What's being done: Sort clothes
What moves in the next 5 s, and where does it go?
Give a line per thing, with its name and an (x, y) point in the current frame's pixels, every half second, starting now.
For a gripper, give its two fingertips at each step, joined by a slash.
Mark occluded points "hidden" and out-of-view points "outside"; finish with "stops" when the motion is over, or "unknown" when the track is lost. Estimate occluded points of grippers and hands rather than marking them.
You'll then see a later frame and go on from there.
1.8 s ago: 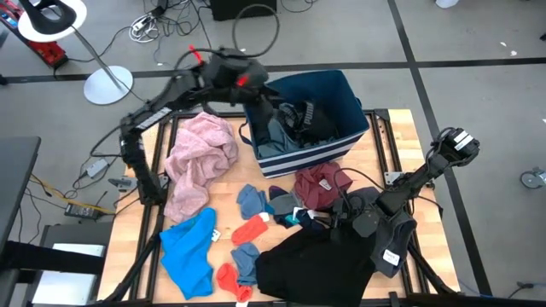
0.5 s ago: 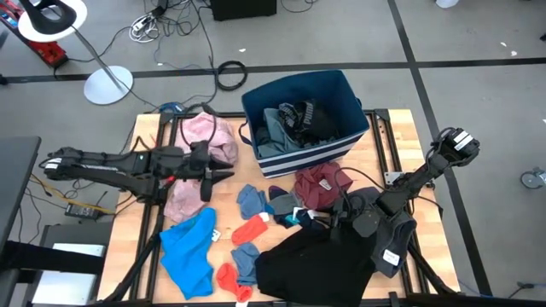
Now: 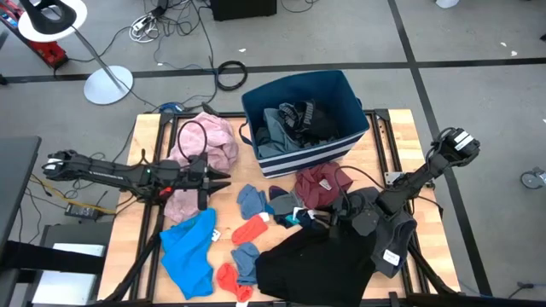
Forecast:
maroon garment: (322, 185) (322, 185) (322, 185) (322, 185) (322, 185) (322, 185) (322, 185) (321, 185) (320, 185) (318, 183) (313, 165)
robot's left gripper: (231, 176)/(231, 183) (230, 179)/(231, 185) (230, 190)/(229, 197) stops
robot's right gripper: (313, 216)/(315, 209) (312, 211)/(314, 205) (311, 197)/(314, 190) (313, 185)/(317, 180) (315, 182)/(320, 177) (321, 181)/(326, 177) (327, 177)/(333, 174) (330, 182)/(335, 179) (333, 183)/(334, 182) (331, 176)/(331, 176) (322, 150)/(322, 150)

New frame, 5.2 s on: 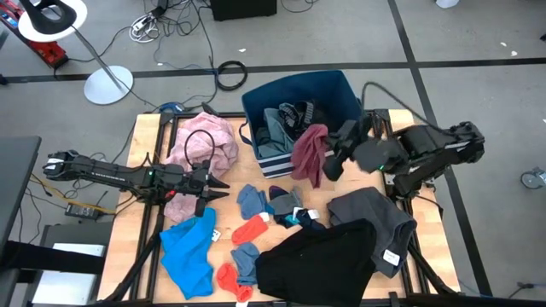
maroon garment: (311, 153) (308, 115) (299, 117) (290, 119) (282, 121) (279, 126) (276, 132) stops
robot's right gripper: (321, 136)/(321, 136) (320, 84)/(320, 84) (321, 62)/(321, 62) (297, 94)/(297, 94) (284, 116)/(285, 115) (293, 119)/(298, 113) (308, 122)/(314, 116) (326, 153)/(332, 145) (318, 195)/(322, 187) (311, 214)/(314, 206) (308, 223)/(310, 215)

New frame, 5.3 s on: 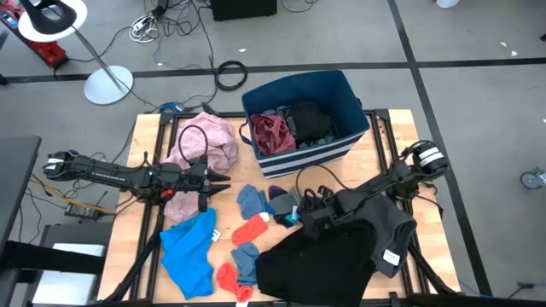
navy and teal socks: (310, 221) (312, 214) (315, 188) (309, 147) (296, 119) (280, 120) (273, 124) stops
robot's left gripper: (230, 179)/(231, 186) (230, 179)/(231, 186) (230, 179)/(231, 186) (230, 179)/(231, 186) (230, 179)/(231, 186) (230, 180)/(230, 187) (230, 180)/(230, 187) (230, 179)/(230, 186) (230, 174)/(231, 181) (229, 172)/(230, 178) (213, 145)/(216, 150)
robot's right gripper: (306, 216)/(309, 210) (310, 208)/(310, 208) (318, 180)/(318, 180) (312, 133)/(312, 133) (299, 106)/(300, 106) (283, 115)/(285, 113) (285, 119)/(291, 112) (298, 142)/(303, 133) (318, 182)/(322, 172) (316, 205)/(321, 197) (313, 208)/(318, 201)

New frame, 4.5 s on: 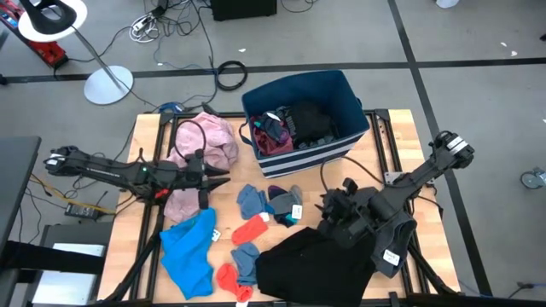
pink shirt: (199, 163) (199, 163) (199, 163) (199, 163) (199, 163) (199, 163) (199, 164) (201, 163) (205, 160) (213, 153) (232, 122)
robot's left gripper: (229, 172)/(230, 178) (213, 145)/(216, 150) (209, 134)/(213, 138) (214, 137)/(222, 144) (210, 141)/(217, 148) (210, 144)/(216, 150) (215, 153)/(216, 154) (212, 152)/(212, 152) (210, 133)/(210, 133) (210, 102)/(210, 102) (234, 71)/(234, 71)

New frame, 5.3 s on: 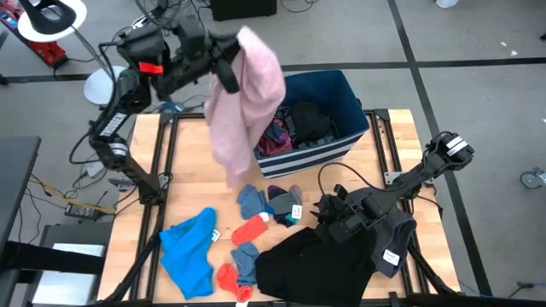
pink shirt: (243, 104) (269, 108) (272, 133) (273, 142) (271, 146) (270, 148) (272, 144) (273, 140) stops
robot's left gripper: (245, 32)/(245, 32) (287, 36)/(287, 36) (288, 95)/(288, 95) (284, 115)/(286, 118) (282, 120)/(288, 128) (280, 131)/(285, 139) (281, 115)/(286, 123) (272, 109)/(277, 119) (248, 114)/(252, 125) (227, 138)/(232, 147) (229, 159)/(233, 166)

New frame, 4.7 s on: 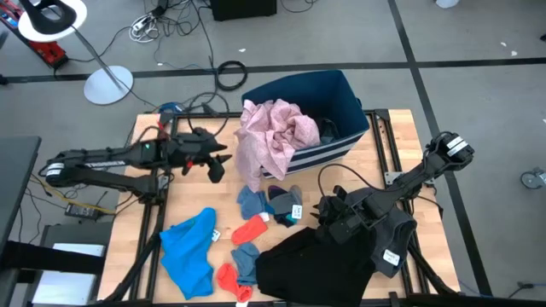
pink shirt: (273, 139) (273, 139) (273, 139) (273, 139) (272, 138) (270, 137) (275, 136) (281, 136) (287, 136) (289, 136) (291, 136)
robot's left gripper: (228, 147)/(232, 155) (225, 163)/(230, 170) (230, 169)/(230, 170) (241, 168)/(241, 168) (252, 158)/(252, 158) (246, 146)/(246, 146) (253, 121)/(253, 121) (289, 101)/(289, 101) (281, 102)/(281, 102) (269, 111)/(269, 111) (271, 128)/(271, 128)

